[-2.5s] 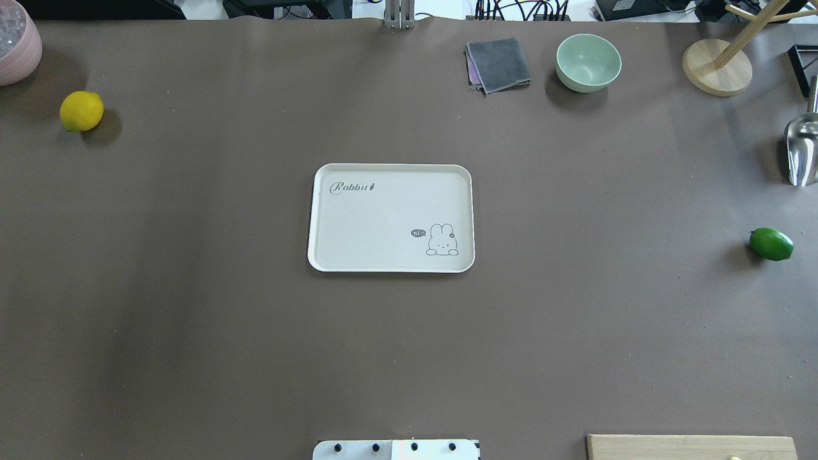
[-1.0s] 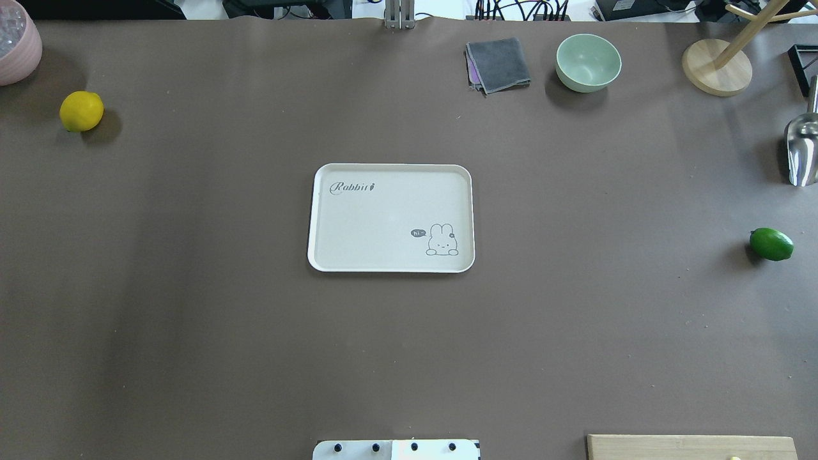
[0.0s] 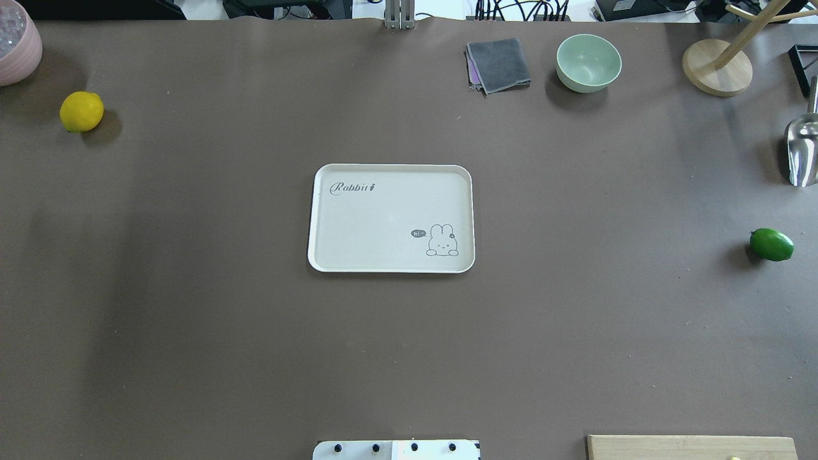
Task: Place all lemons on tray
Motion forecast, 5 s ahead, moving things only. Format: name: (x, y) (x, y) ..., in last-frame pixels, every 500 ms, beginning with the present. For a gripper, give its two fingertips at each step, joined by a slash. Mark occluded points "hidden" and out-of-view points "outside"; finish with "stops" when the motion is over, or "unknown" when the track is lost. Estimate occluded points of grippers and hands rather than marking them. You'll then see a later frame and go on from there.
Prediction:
yellow lemon: (82, 111) (82, 111) (82, 111) (82, 111) (82, 111) (82, 111) (82, 111) (83, 111) (95, 109) (124, 106) (197, 129)
robot's left gripper: outside outside/(20, 125) (26, 91)/(61, 113) (38, 84)/(74, 105) (53, 89)/(88, 111) (55, 92)/(90, 115) (57, 96)/(92, 120) (63, 103)/(96, 127) (74, 105)/(100, 120) (103, 103)/(131, 113) (187, 136)/(214, 137)
robot's right gripper: outside (765, 160)/(808, 152) (749, 166)/(791, 156) (748, 167)/(790, 158) (745, 167)/(787, 158) (743, 165)/(786, 156) stops

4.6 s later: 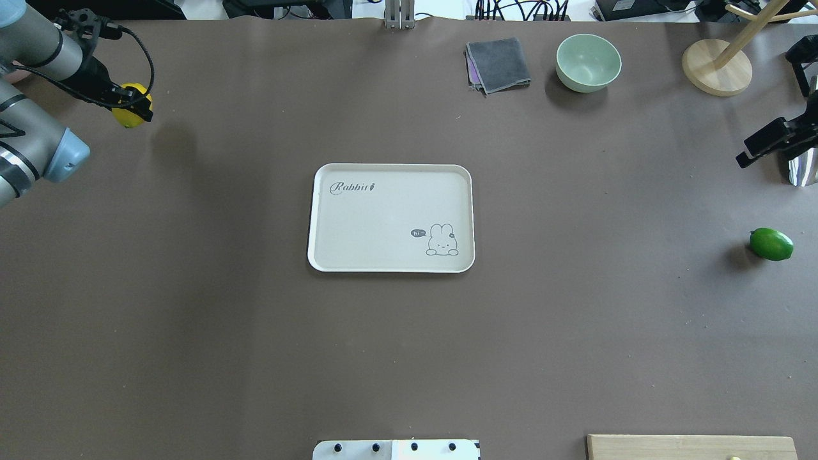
yellow lemon: (132, 105) (222, 138) (309, 169) (353, 183) (366, 184) (356, 186) stops
robot's left gripper: (121, 109)/(149, 116) (213, 148)/(241, 147) (303, 180)/(331, 171) (336, 193)/(367, 181) (326, 186)/(365, 170) (260, 139)/(298, 121) (154, 111)/(195, 107) (48, 100)/(88, 113) (20, 99)/(59, 116) stops
robot's right gripper: (741, 163)/(784, 156) (739, 163)/(783, 157) (738, 163)/(782, 156) (738, 162)/(782, 156) (736, 163)/(780, 158) (718, 166)/(763, 162) (694, 168)/(741, 165) (728, 191)/(778, 183) (771, 232)/outside (779, 245)/outside (755, 257)/(786, 232)

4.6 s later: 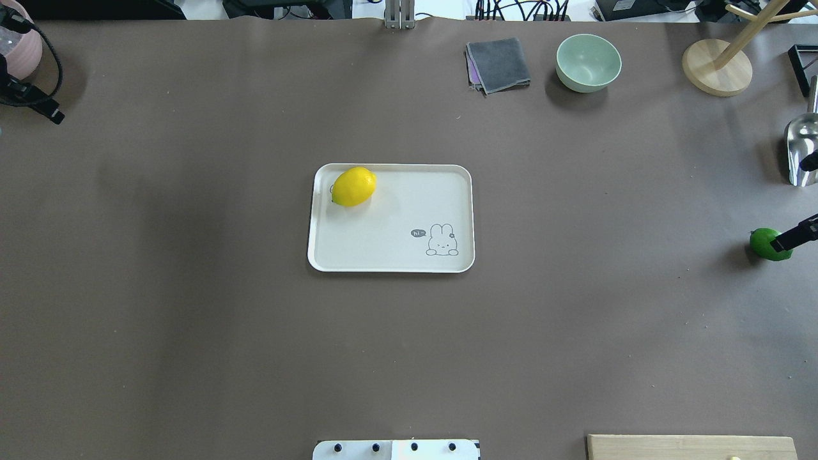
green lemon: (771, 244) (771, 244) (771, 244) (771, 244) (771, 244) (771, 244) (737, 222) (677, 201) (545, 205) (493, 210) (452, 215)
robot's right gripper: (776, 247)/(816, 228) (752, 261)/(782, 234) (763, 254)/(790, 225) (770, 245)/(798, 214) (775, 250)/(802, 222) (766, 260)/(790, 233) (749, 247)/(766, 230) (662, 206)/(684, 194) (519, 208)/(546, 204) (453, 211)/(486, 211) (454, 196)/(500, 198)

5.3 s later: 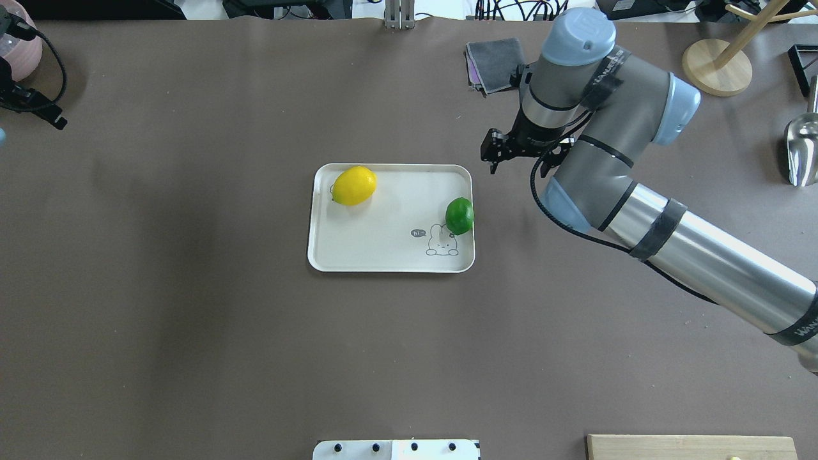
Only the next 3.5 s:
robot's left gripper: (22, 107)/(60, 123) outside/(11, 102) outside outside outside outside outside outside
robot's right gripper: (497, 170)/(543, 173) (615, 130)/(661, 130) (779, 122)/outside outside outside outside stops

